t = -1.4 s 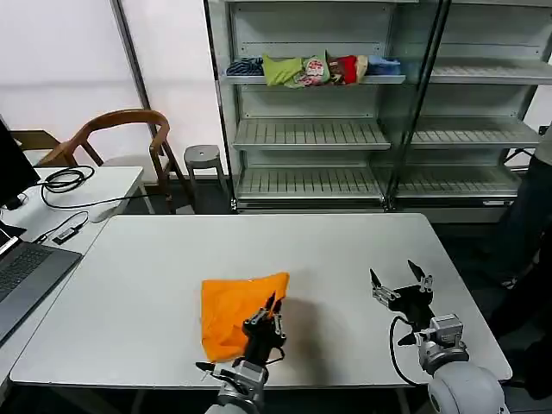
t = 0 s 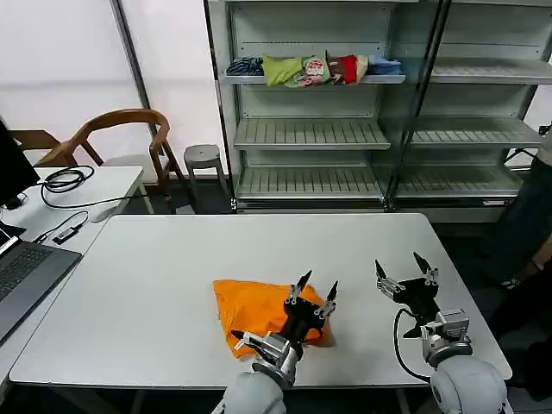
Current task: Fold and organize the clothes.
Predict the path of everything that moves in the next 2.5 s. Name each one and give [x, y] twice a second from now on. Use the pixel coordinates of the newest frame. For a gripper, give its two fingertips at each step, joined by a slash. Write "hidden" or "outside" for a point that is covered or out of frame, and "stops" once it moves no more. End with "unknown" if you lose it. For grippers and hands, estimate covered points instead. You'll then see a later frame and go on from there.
robot's left gripper: [308, 277]/[339, 291] [232, 242]/[263, 253] [181, 229]/[214, 241] [161, 225]/[195, 236] [147, 223]/[182, 233] [147, 226]/[182, 237]
robot's right gripper: [375, 257]/[408, 250] [377, 251]/[410, 245] [369, 244]/[402, 237] [362, 241]/[395, 235] stops

